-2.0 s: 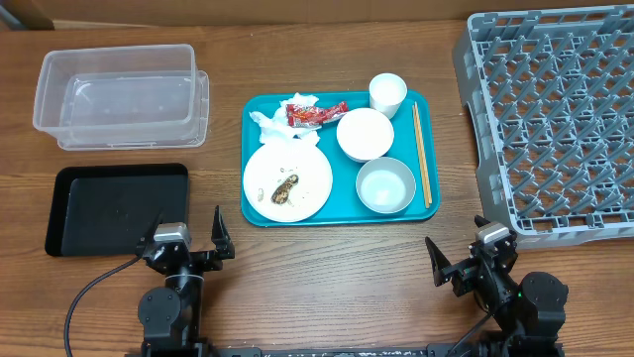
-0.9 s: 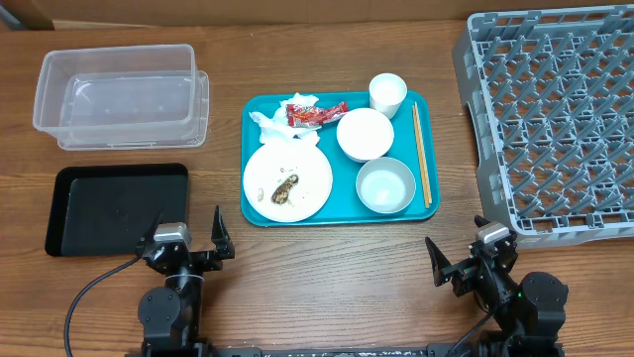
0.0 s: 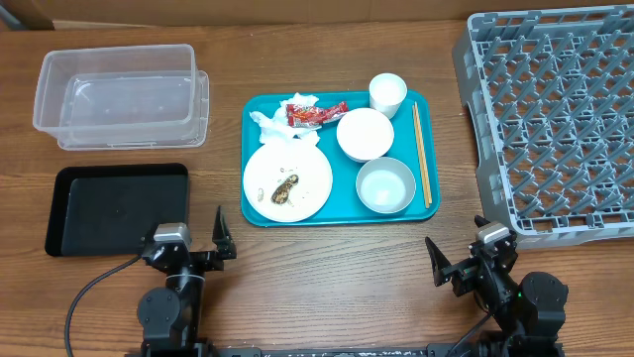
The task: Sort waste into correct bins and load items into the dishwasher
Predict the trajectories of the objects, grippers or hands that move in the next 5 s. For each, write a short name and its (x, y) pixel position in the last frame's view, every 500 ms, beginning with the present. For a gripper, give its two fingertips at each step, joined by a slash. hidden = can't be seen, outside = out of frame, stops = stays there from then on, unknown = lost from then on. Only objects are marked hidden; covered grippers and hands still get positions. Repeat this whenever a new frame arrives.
robot's left gripper: (170, 211)/(221, 208) (260, 226)/(270, 235) (245, 226)/(262, 224) (242, 184)/(274, 169) (301, 194)/(361, 197) (320, 161)/(376, 163) (307, 159)/(340, 157) (317, 181)/(344, 181) (320, 189)/(342, 188) (324, 186)/(340, 186) (328, 183)/(341, 182)

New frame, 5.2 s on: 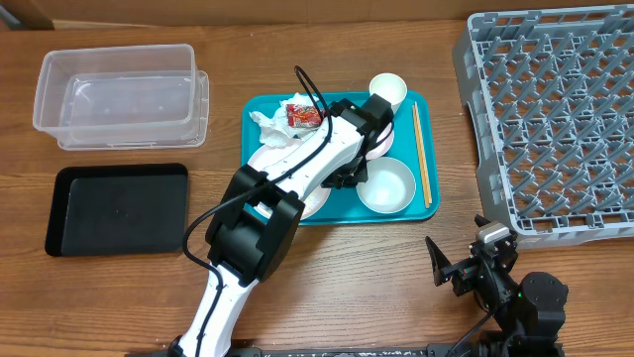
white plate: (287, 181) (285, 183) (283, 184) (283, 187) (286, 197) (261, 178) (208, 168) (180, 178) (151, 188) (151, 191) (148, 186)
red wrapper: (316, 114) (307, 117) (297, 118) (297, 119) (298, 126) hidden (298, 126) stops
crumpled white napkin: (284, 121) (276, 127) (267, 132) (268, 132) (268, 138) stops
white cup: (387, 94) (377, 92) (366, 91) stops
pinkish white bowl: (365, 135) (357, 135) (350, 135) stops
wooden chopsticks: (422, 155) (415, 151) (408, 146) stops
white rice: (290, 196) (289, 197) hidden hidden hidden (266, 201) (212, 188) (185, 198) (158, 208) (155, 215) (147, 217)
robot's left gripper: (328, 183)/(337, 183) (323, 190)/(324, 190) (324, 181)/(325, 181) (330, 191)/(330, 191) (330, 199)/(330, 199) (305, 167)/(305, 167) (253, 146)/(253, 146) (197, 143)/(198, 143) (181, 151)/(181, 151) (174, 152)/(174, 152) (157, 146)/(157, 146)

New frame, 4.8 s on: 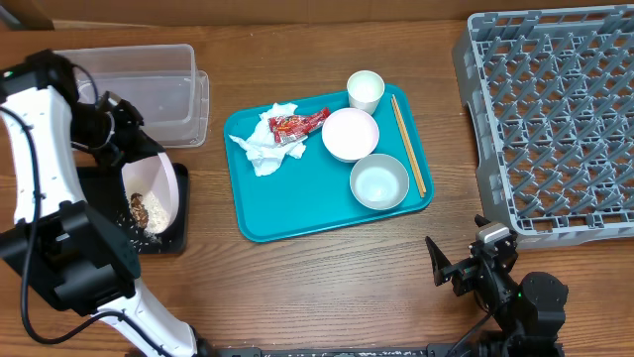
white plate: (151, 188) (144, 182) (134, 179) (133, 173) (137, 160) (126, 169) (111, 185) (116, 175) (173, 168) (247, 173) (271, 179)
brown food scrap: (139, 210) (115, 219) (110, 220) (110, 220) (110, 220) (110, 220) (110, 220) (110, 220) (110, 220) hidden hidden
robot's left gripper: (163, 150)/(163, 150) (146, 146)/(146, 145) (124, 146)/(124, 146) (118, 142)/(118, 141) (115, 123)/(114, 122) (102, 142)/(102, 141) (97, 154)/(97, 153) (102, 145)/(102, 145) (159, 138)/(159, 138) (265, 146)/(265, 145) (337, 181)/(338, 181)

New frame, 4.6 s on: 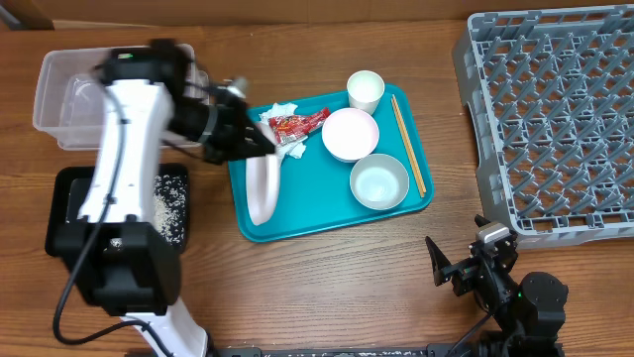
white plate: (262, 175) (274, 179) (286, 184) (290, 189) (282, 193) (274, 197) (270, 200) (277, 197) stops
robot's left gripper: (281, 152)/(281, 152) (342, 186)/(342, 186) (340, 186)/(340, 186) (331, 194)/(331, 195) (328, 198)/(328, 198) (316, 208)/(316, 208) (313, 208)/(314, 208) (323, 189)/(331, 190) (320, 166)/(329, 166) (260, 133)/(311, 120) (251, 120)/(284, 103)

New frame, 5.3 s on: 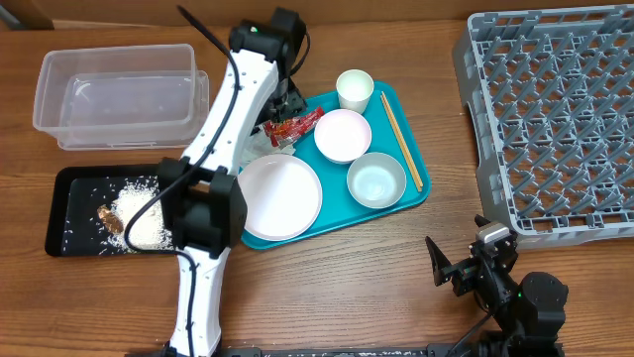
red wrapper: (292, 128) (294, 128) (297, 127) (297, 128) (284, 122) (239, 102) (199, 94) (174, 96) (149, 99) (139, 100) (139, 100)
robot's left gripper: (257, 132)/(288, 117) (262, 144)/(281, 135) (273, 141)/(283, 136) (276, 144)/(276, 144) (271, 126)/(271, 126) (226, 102)/(226, 102) (146, 101)/(146, 101) (102, 129)/(130, 85) (175, 102)/(208, 83) (254, 105)/(284, 100) (258, 135)/(288, 130)

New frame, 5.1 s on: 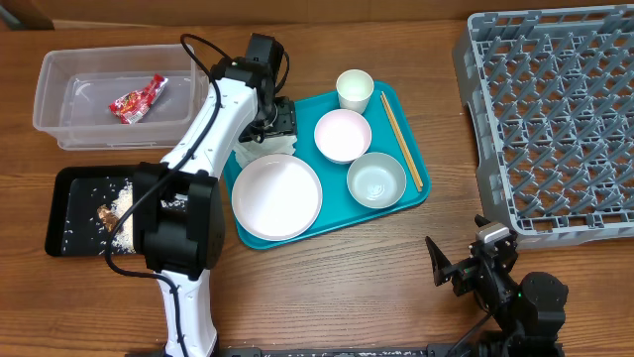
crumpled white napkin: (261, 136) (263, 140) (263, 140) (272, 134) (254, 118) (185, 85) (155, 77) (153, 85) (151, 94) stops
robot's left gripper: (258, 135)/(289, 129) (271, 144)/(289, 141) (279, 146)/(279, 146) (286, 120)/(286, 120) (272, 110)/(272, 110) (194, 56)/(194, 56) (137, 77)/(140, 74) (120, 110)/(160, 80) (93, 135)/(140, 96) (62, 173)/(116, 124) (55, 207)/(98, 154)

